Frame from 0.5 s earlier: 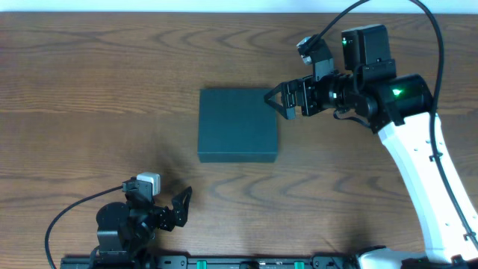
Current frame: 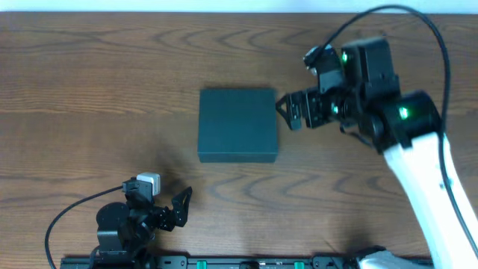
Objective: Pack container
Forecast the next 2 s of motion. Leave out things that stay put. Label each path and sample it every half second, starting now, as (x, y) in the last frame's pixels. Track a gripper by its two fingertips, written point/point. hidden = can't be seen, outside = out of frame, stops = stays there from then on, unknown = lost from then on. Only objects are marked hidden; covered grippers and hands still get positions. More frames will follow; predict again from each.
right gripper: (276, 107)/(276, 104) (287, 154)/(307, 141) (295, 192)/(330, 171) stops

